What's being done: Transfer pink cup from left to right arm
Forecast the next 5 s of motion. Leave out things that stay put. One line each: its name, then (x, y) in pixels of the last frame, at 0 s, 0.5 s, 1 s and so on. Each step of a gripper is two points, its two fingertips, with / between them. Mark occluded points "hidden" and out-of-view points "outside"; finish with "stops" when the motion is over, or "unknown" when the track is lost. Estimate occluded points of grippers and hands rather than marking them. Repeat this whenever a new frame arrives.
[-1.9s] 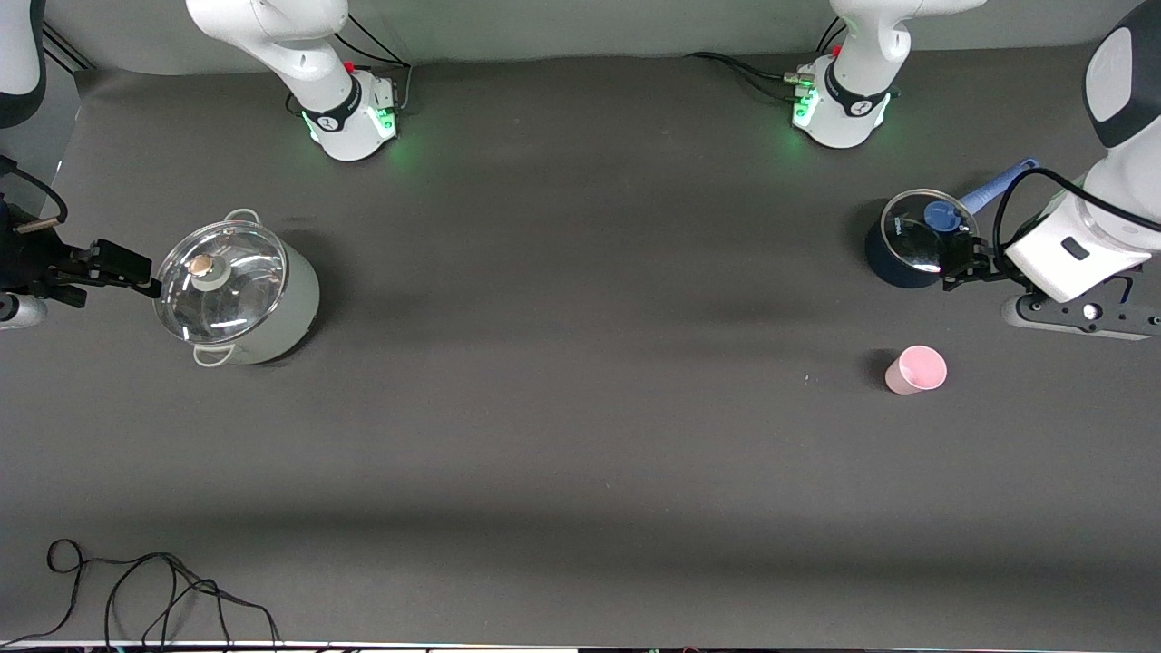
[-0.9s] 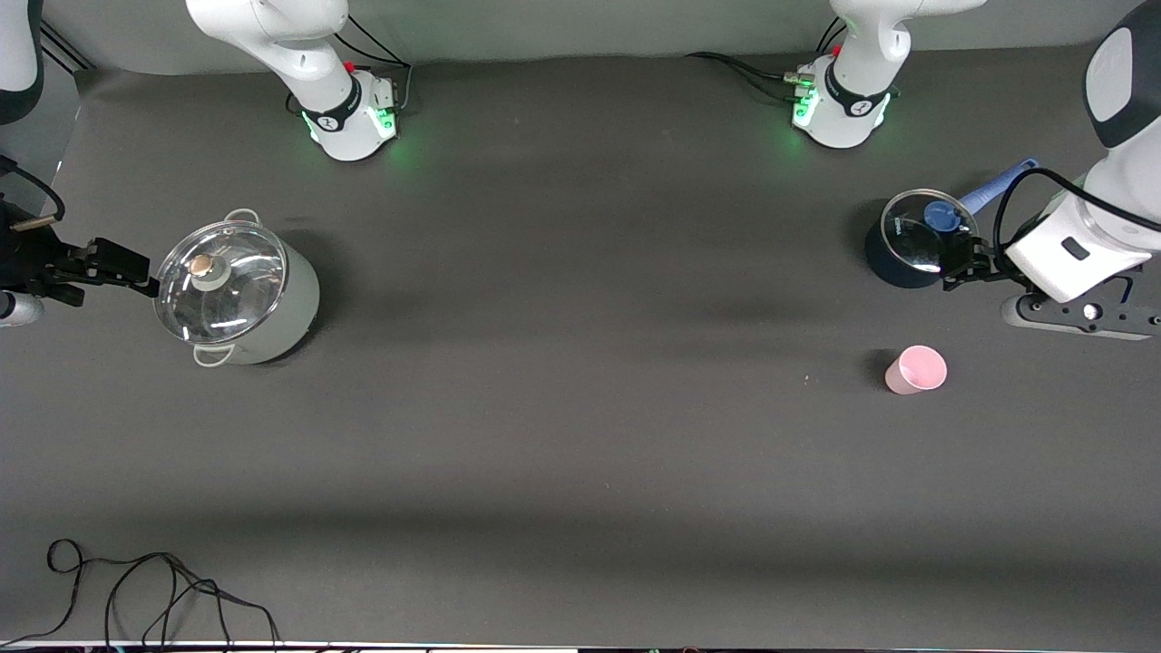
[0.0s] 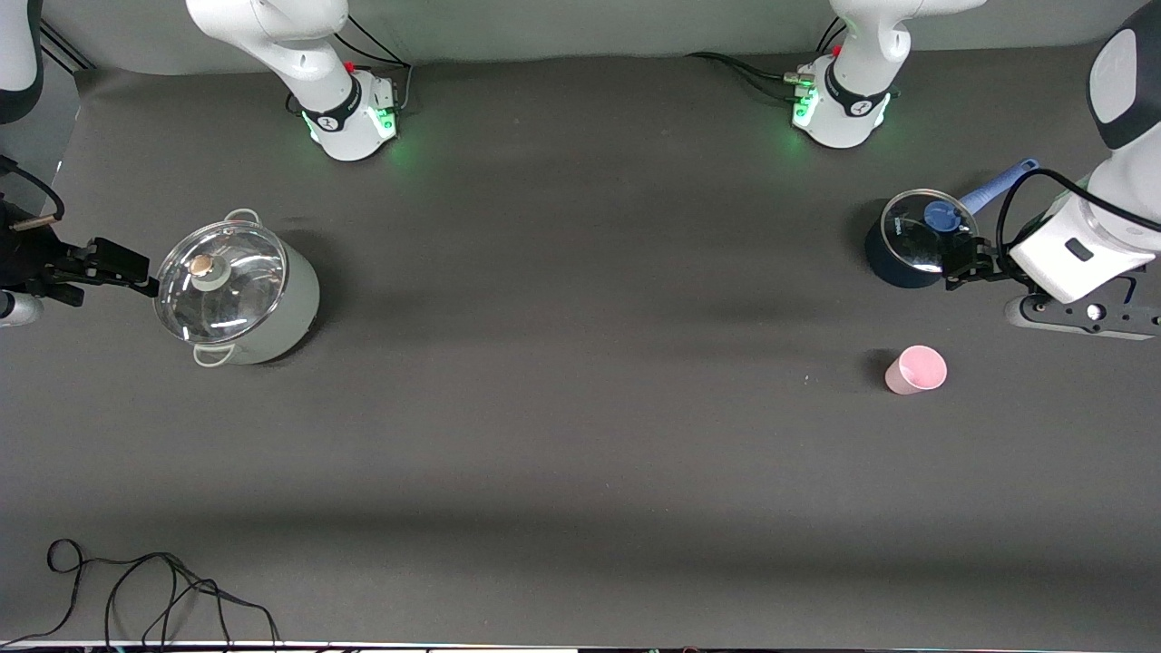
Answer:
robot's left gripper: (950, 284)/(1027, 292) (957, 280)/(1034, 291) (1019, 274)/(1093, 300) (1077, 274)/(1136, 319) (1103, 290)/(1136, 346) (1042, 316)/(1062, 370) (983, 329)/(999, 378) (945, 337)/(962, 382) (929, 345)/(946, 391) (908, 356)/(925, 401) (895, 363)/(911, 408)
robot's right gripper: (84, 299)/(154, 291) (84, 299)/(154, 291) (84, 299)/(153, 291) (83, 299)/(153, 290) (77, 302)/(148, 293) (66, 300)/(137, 292) stops

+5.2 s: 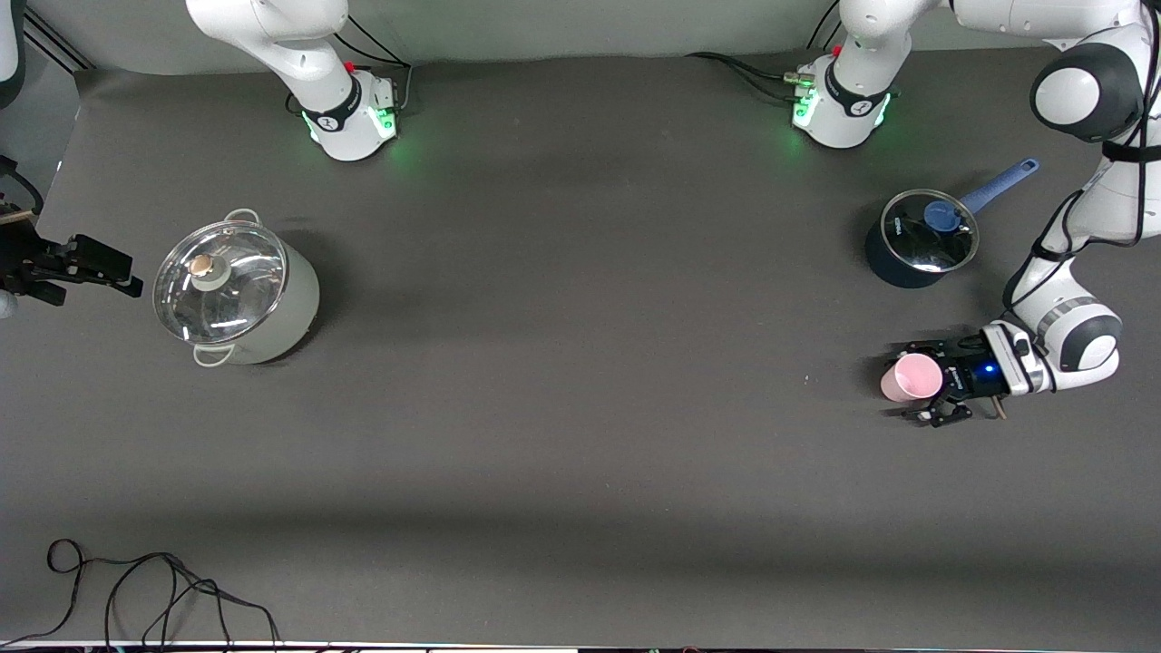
pink cup: (912, 377) (903, 386) (886, 399) (809, 447) (716, 490) (606, 491) (505, 435) (456, 392) (444, 378) stops
robot's left gripper: (888, 366)/(904, 412) (880, 375)/(891, 408) (858, 389)/(868, 422) (779, 440)/(792, 478) (686, 486)/(702, 530) (574, 489)/(597, 535) (461, 427)/(488, 469) (417, 384)/(444, 425) stops
robot's right gripper: (66, 298)/(137, 291) (68, 297)/(138, 290) (68, 296)/(138, 291) (68, 293)/(136, 294) (92, 260)/(140, 296) (101, 252)/(132, 302) (98, 254)/(134, 299) (124, 249)/(162, 293) (232, 256)/(274, 305) (316, 267)/(354, 317) (356, 301)/(399, 348)

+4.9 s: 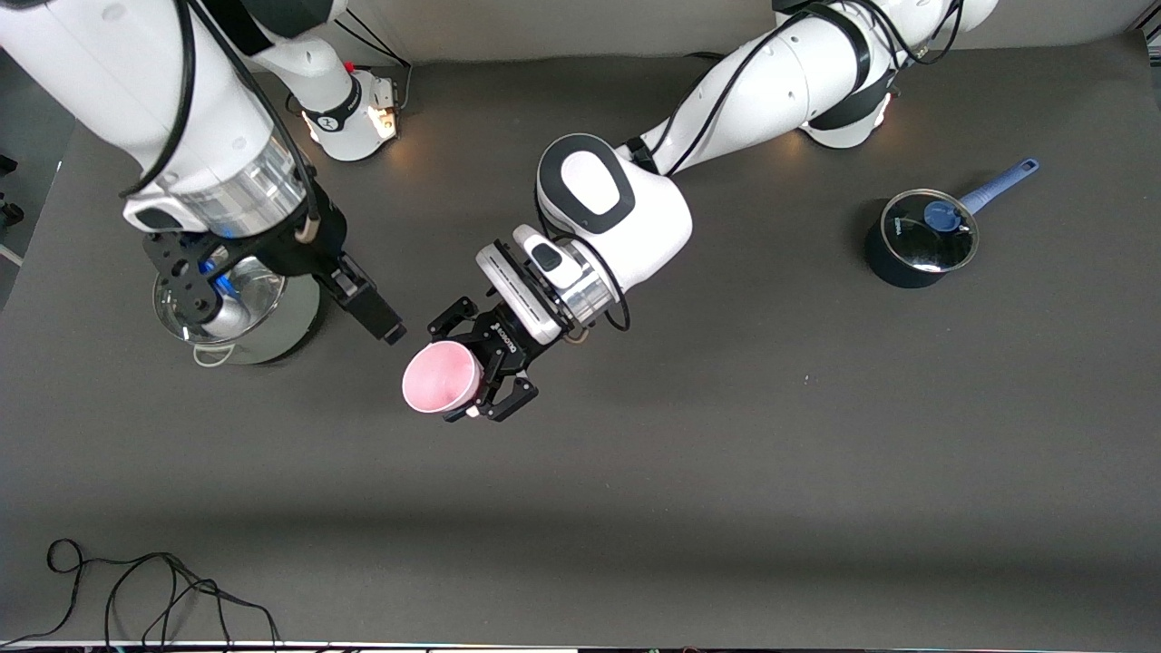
pink cup: (443, 375) (443, 375) (443, 375) (443, 375) (443, 375) (443, 378) (441, 384) (410, 411) (248, 464) (97, 478) (110, 483)
robot's left gripper: (413, 380)/(440, 422) (413, 380)/(441, 422) (413, 380)/(441, 422) (413, 381)/(441, 422) (414, 382)/(442, 423) (414, 381)/(441, 423) (422, 384)/(459, 437) (436, 398)/(473, 460) (550, 454)/(582, 522) (611, 450)/(631, 514) (750, 437)/(754, 498)
robot's right gripper: (354, 290)/(396, 338) (371, 336)/(413, 384) (393, 344)/(436, 390) (403, 348)/(442, 388) (422, 367)/(425, 370) (421, 366)/(423, 368) (423, 368)/(426, 370) (399, 393)/(402, 396) (225, 446)/(227, 449) (70, 460)/(72, 463) (62, 475)/(64, 476)

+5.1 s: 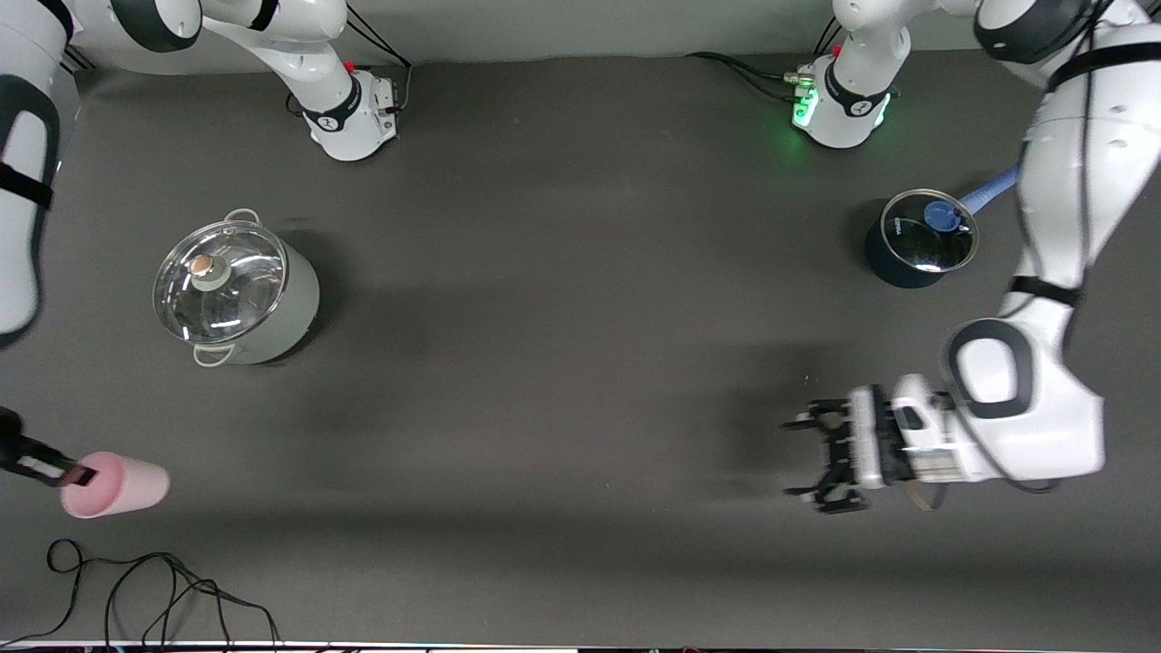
pink cup: (114, 484) (203, 458) (226, 454) (235, 456) stops
robot's left gripper: (787, 429)/(790, 488) (903, 380)/(905, 440) (978, 339)/(1008, 399) (1024, 301)/(1088, 331) (1004, 288)/(1075, 292) (1010, 277)/(1084, 280) (984, 276)/(1058, 283) (967, 278)/(1043, 283) (988, 281)/(1066, 282) (979, 284)/(1057, 286) (976, 282)/(1054, 284)
robot's right gripper: (89, 476)/(91, 477) (175, 461)/(178, 461) (203, 456)/(206, 456) (214, 462)/(216, 461) (209, 462)/(221, 461) (185, 460)/(231, 457) (176, 458)/(227, 452) (104, 422)/(162, 410) (72, 363)/(135, 349) (82, 320)/(150, 308) (86, 302)/(154, 293)

